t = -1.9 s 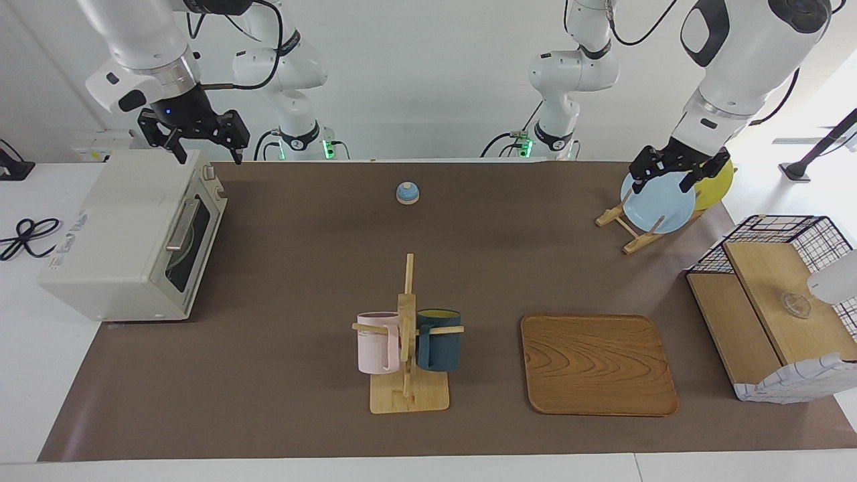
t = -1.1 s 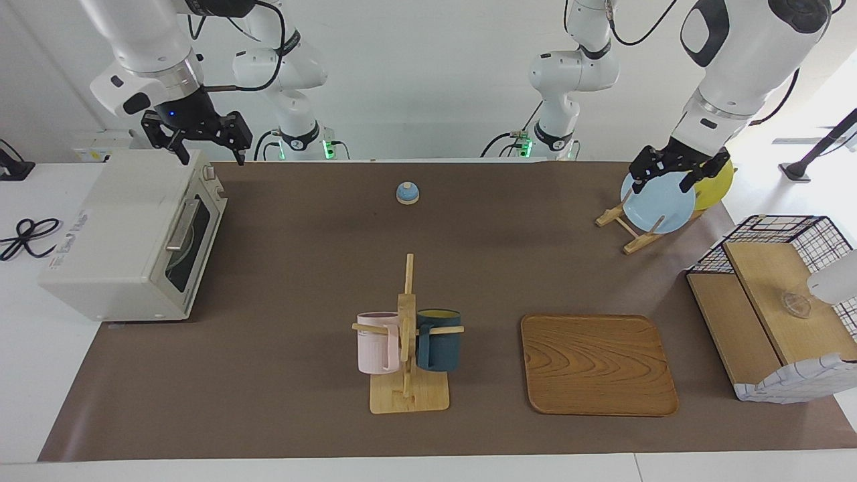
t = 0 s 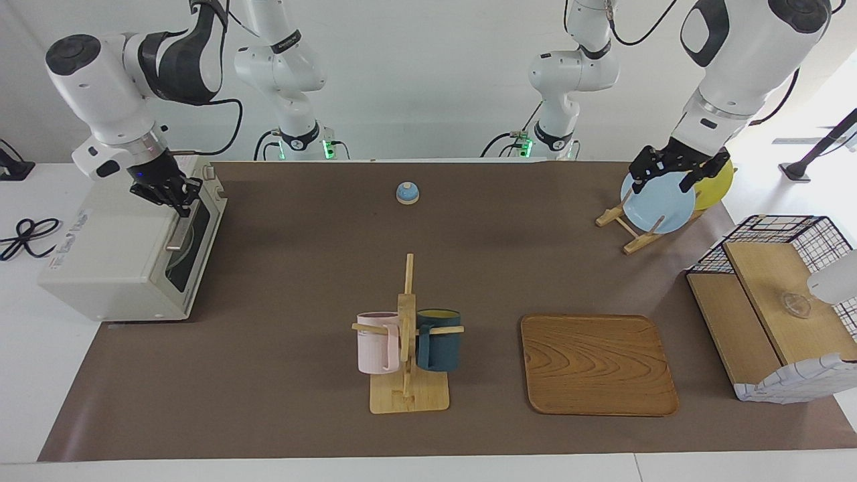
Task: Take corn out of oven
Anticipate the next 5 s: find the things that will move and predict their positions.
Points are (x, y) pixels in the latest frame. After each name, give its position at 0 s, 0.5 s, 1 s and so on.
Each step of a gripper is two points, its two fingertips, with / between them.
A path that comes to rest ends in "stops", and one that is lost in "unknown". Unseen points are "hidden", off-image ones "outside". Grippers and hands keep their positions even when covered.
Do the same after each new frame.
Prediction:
toaster oven door: (190, 246) (190, 246) (190, 246) (194, 246) (209, 246) (222, 251) (231, 258) stops
light green plate: hidden hidden hidden hidden (168, 244) (173, 244) (180, 245) (187, 245) (189, 246) stops
yellow corn cob: hidden hidden hidden hidden (167, 240) (171, 242) (178, 245) (186, 246) stops
robot's right gripper: (185, 214)/(185, 214) (178, 223)/(178, 223) (180, 225)/(180, 225) (189, 227)/(190, 227) (224, 238)/(224, 238) (260, 268)/(260, 268) (268, 275)/(269, 275) (285, 277)/(285, 277) (237, 255)/(256, 255) (225, 251)/(245, 252) (226, 250)/(239, 250)

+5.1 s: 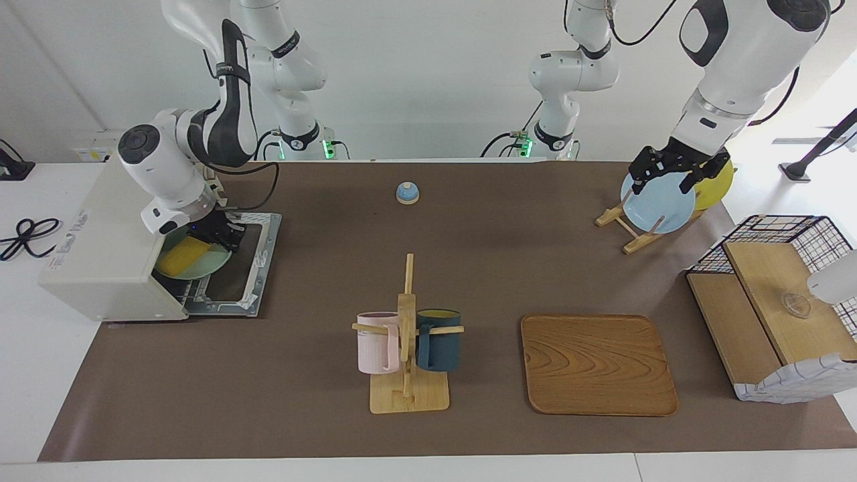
toaster oven door: (234, 264) (234, 264) (234, 264) (234, 264) (234, 264) (234, 264) (234, 264) (234, 264) (233, 262) (224, 255) (197, 245)
light green plate: (194, 249) (209, 252) (294, 252) (377, 251) (406, 258) stops
yellow corn cob: (186, 250) (199, 250) (285, 250) (369, 249) (397, 255) stops
robot's left gripper: (638, 192)/(683, 190) (638, 192)/(683, 190) (639, 192)/(683, 190) (639, 192)/(684, 190) (640, 192)/(684, 190) (640, 193)/(685, 192) (546, 198)/(589, 205) (444, 216)/(482, 227) (402, 244)/(436, 256) (390, 252)/(422, 265) (384, 250)/(415, 263)
robot's right gripper: (230, 250)/(236, 250) (247, 245)/(248, 245) (331, 246)/(332, 246) (418, 252)/(419, 252) (441, 261)/(444, 261) (398, 255)/(408, 257) (293, 265)/(294, 265) (281, 262)/(282, 262) (273, 263)/(273, 263) (261, 251)/(262, 251) (193, 225)/(193, 225)

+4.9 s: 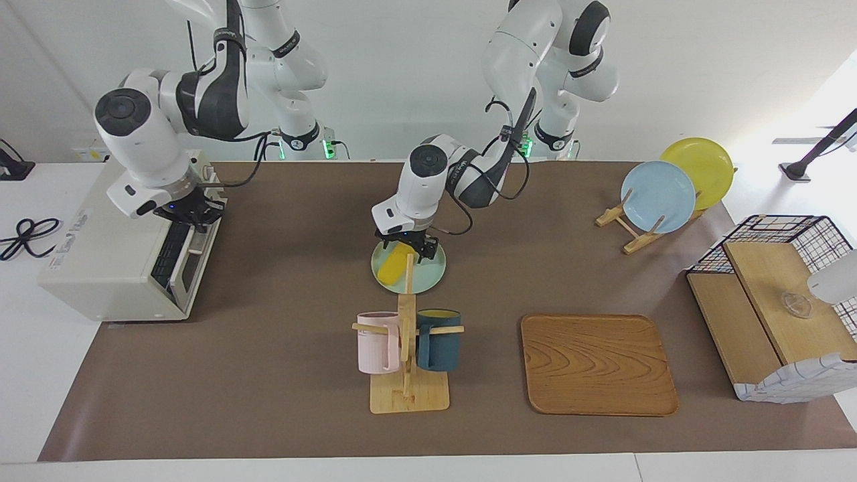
yellow corn cob: (396, 258) (396, 260) (455, 269) (581, 309) (599, 340) (612, 362) stops
robot's left gripper: (385, 250)/(417, 263) (390, 256)/(409, 262) (452, 264)/(473, 267) (564, 307)/(585, 306) (596, 359)/(615, 357) (596, 364)/(617, 362) (606, 350)/(643, 348) (641, 265)/(683, 262) (652, 167)/(697, 164) (647, 155)/(691, 152) (644, 170)/(687, 166)
robot's right gripper: (202, 229)/(203, 229) (185, 201)/(185, 201) (194, 183)/(201, 183) (198, 177)/(232, 174) (208, 171)/(258, 168) (204, 168)/(254, 168) (192, 167)/(243, 168) (180, 168)/(231, 171) stops

